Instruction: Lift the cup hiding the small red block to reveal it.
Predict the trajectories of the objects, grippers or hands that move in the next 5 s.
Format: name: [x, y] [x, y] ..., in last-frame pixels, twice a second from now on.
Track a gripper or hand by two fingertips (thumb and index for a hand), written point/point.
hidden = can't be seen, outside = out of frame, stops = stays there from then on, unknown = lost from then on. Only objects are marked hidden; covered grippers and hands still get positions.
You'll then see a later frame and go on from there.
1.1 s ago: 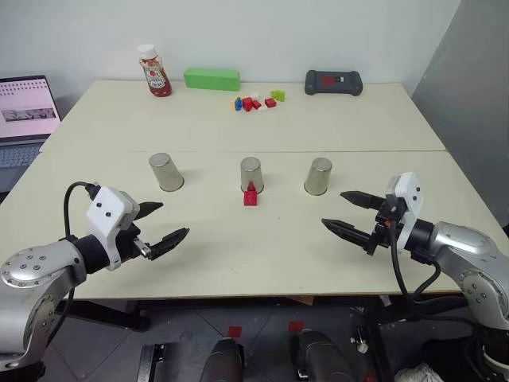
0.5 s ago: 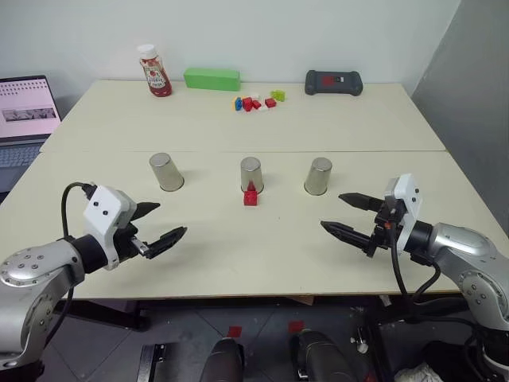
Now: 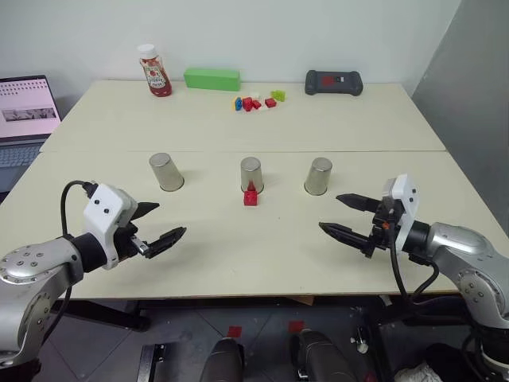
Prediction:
steel cup: [251, 175] [251, 175] [251, 174] [249, 177] [228, 182] [174, 172] [163, 170] [163, 169] [164, 168] [166, 168] [161, 160]
steel cup: [166, 172] [166, 172] [166, 172] [166, 172] [187, 171] [239, 169] [249, 168] stops
left gripper: [186, 228]/[160, 205] [188, 224]/[161, 201] [186, 221]/[159, 198] [186, 219]/[159, 195] [185, 216]/[158, 192] [183, 210]/[155, 188] [178, 198]/[149, 180] [179, 186]/[150, 173] [180, 174]/[151, 166] [182, 169]/[154, 163] [176, 161]/[150, 156]
right gripper: [318, 224]/[336, 197] [318, 226]/[335, 199] [318, 228]/[334, 201] [319, 228]/[334, 201] [317, 230]/[333, 202] [312, 233]/[327, 205] [297, 232]/[312, 203] [281, 223]/[297, 195] [264, 214]/[282, 186] [260, 214]/[279, 185] [259, 215]/[278, 186]
hand on the right: outside outside [346, 137]/[332, 130] [259, 182]/[237, 168] [247, 183]/[222, 174] [209, 161]/[185, 148] outside outside outside outside outside
hand on the left: outside outside outside outside [176, 166]/[163, 153] [230, 189]/[217, 177] outside outside outside outside outside

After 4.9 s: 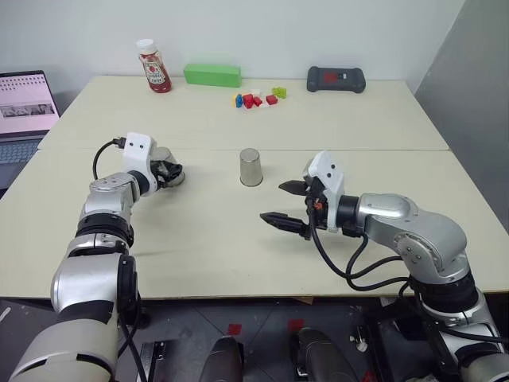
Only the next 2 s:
steel cup: [168, 167] [135, 132] [126, 166] [125, 170] [123, 173]
left gripper: [182, 168]/[157, 163] [151, 133]/[124, 127] [141, 166]/[115, 162] [140, 142]/[105, 137] [139, 118]/[95, 112]
right gripper: [259, 215]/[278, 186] [258, 216]/[277, 186] [258, 216]/[277, 185] [256, 211]/[275, 180] [254, 207]/[274, 175]

